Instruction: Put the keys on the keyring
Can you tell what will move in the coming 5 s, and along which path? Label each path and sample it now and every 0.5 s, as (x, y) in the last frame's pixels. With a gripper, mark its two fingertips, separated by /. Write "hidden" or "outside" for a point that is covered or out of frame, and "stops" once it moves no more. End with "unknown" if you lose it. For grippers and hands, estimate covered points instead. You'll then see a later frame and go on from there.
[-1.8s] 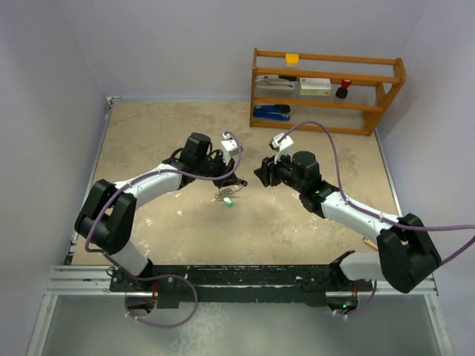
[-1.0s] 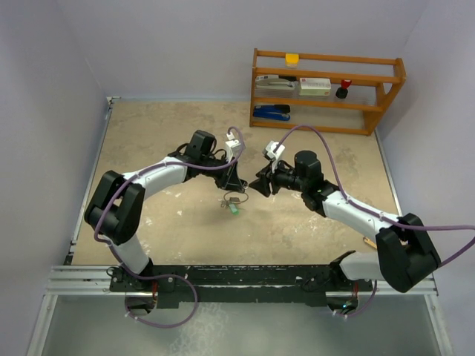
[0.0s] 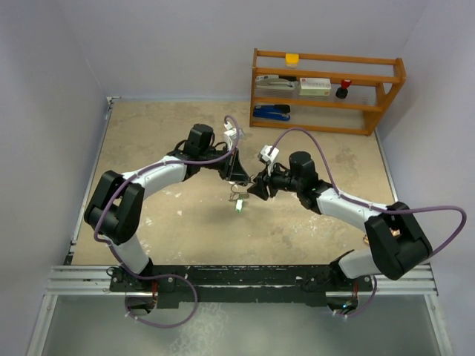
metal keyring with green tag: (239, 197) (240, 198) (242, 199) (240, 204) (226, 207) (215, 212) (212, 214) stops
robot's left gripper: (250, 180)/(251, 180) (250, 181)/(250, 181) (250, 177)/(251, 178) (242, 175)/(245, 176) (212, 165)/(217, 165) (198, 167)/(204, 167) (197, 169)/(203, 169) (204, 187)/(209, 188) (208, 190)/(213, 191) (210, 193)/(215, 194) (212, 196)/(215, 196)
robot's right gripper: (247, 189)/(252, 181) (248, 184)/(249, 184) (249, 184)/(249, 184) (247, 193)/(247, 193) (233, 195)/(233, 195) (215, 203)/(219, 202) (215, 199)/(220, 197) (230, 184)/(236, 181) (242, 179)/(249, 176) (246, 179)/(253, 177) (247, 179)/(253, 177)

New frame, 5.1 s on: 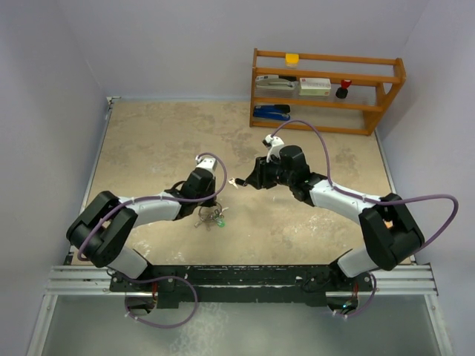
metal keyring with green tag: (212, 214) (214, 213) (222, 209) (227, 210) (231, 211) (231, 211) (231, 211) (231, 211) (231, 211) (231, 213) (232, 217)
robot's left gripper: (213, 197)/(216, 197) (217, 197)/(218, 197) (235, 195)/(236, 195) (246, 205)/(246, 206) (247, 212)/(247, 213) stops
robot's right gripper: (247, 179)/(253, 177) (248, 179)/(254, 176) (252, 180)/(258, 177) (256, 196)/(260, 192) (256, 206)/(261, 201) (251, 214)/(255, 209) (247, 212)/(249, 209) (247, 211)/(247, 211) (247, 211)/(247, 211) (250, 209)/(250, 209) (252, 209)/(252, 209)

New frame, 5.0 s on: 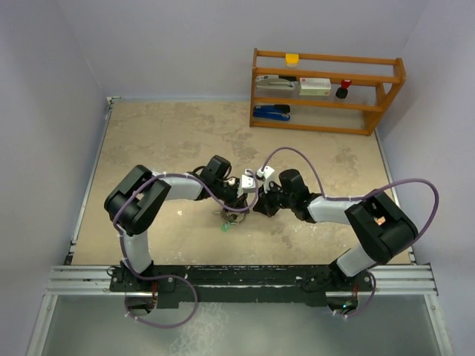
metal keyring with green tag: (232, 217) (225, 215) (218, 214) (220, 211) (221, 208) (216, 211) (211, 211) stops
robot's left gripper: (249, 211)/(249, 212) (239, 206)/(239, 207) (229, 199)/(230, 200) (231, 197)/(232, 198) (234, 196)/(234, 197) (232, 198)/(232, 199) (223, 198)/(224, 198) (221, 193)/(221, 194) stops
robot's right gripper: (252, 209)/(252, 209) (254, 197)/(256, 195) (246, 187)/(249, 186) (244, 186)/(247, 185) (242, 187)/(246, 185) (236, 176)/(241, 174) (233, 177)/(238, 174) (231, 182)/(236, 178) (235, 181)/(235, 181) (238, 179)/(238, 179) (233, 175)/(237, 173)

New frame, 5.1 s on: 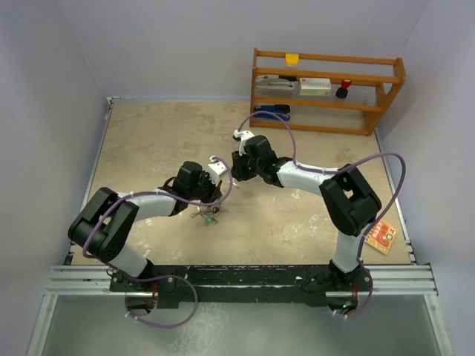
robot's left gripper: (221, 194)/(221, 195) (221, 194)/(222, 194) (221, 190)/(222, 191) (222, 186)/(222, 187) (213, 176)/(217, 178) (191, 165)/(199, 165) (179, 161)/(187, 161) (174, 164)/(183, 163) (168, 163)/(177, 161) (161, 163)/(170, 161) (162, 164)/(170, 161)
robot's right gripper: (232, 174)/(237, 172) (233, 173)/(239, 172) (235, 176)/(241, 175) (237, 179)/(243, 178) (232, 186)/(238, 184) (220, 204)/(225, 200) (205, 214)/(211, 209) (208, 219)/(214, 214) (208, 220)/(213, 216) (208, 216)/(211, 214) (213, 213)/(213, 212)

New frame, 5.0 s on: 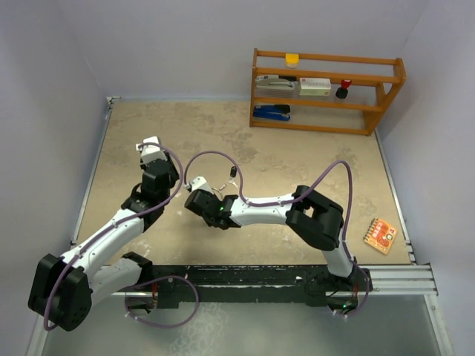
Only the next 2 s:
metal keyring with green tag: (212, 203) (212, 197) (212, 184) (199, 186) (205, 214)
robot's left gripper: (161, 164)/(170, 161) (167, 166)/(175, 164) (149, 163)/(159, 159) (137, 162)/(146, 156) (152, 164)/(159, 161)
robot's right gripper: (213, 213)/(213, 213) (223, 210)/(223, 210) (212, 175)/(212, 175) (207, 184)/(207, 184) (231, 216)/(231, 216)

